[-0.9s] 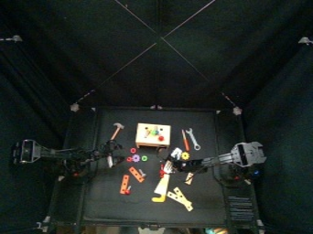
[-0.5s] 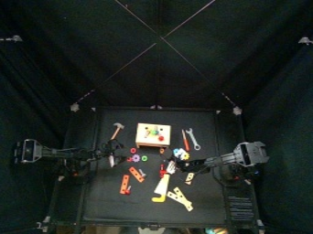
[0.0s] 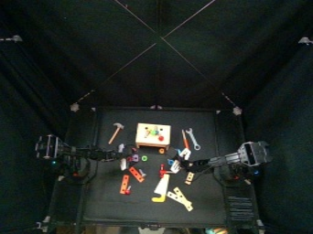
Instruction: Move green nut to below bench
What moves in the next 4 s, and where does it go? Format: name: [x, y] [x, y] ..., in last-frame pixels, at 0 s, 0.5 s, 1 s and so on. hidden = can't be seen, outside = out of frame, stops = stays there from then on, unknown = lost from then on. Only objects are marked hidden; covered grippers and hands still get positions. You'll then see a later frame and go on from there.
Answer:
green nut: [144, 158] [144, 158] [145, 158] [146, 155] [148, 152] [148, 151] [148, 151] hidden hidden
robot's left gripper: [136, 158] [142, 163] [143, 164] [144, 157] [145, 151] [145, 152] [145, 157] [148, 156] [148, 156]

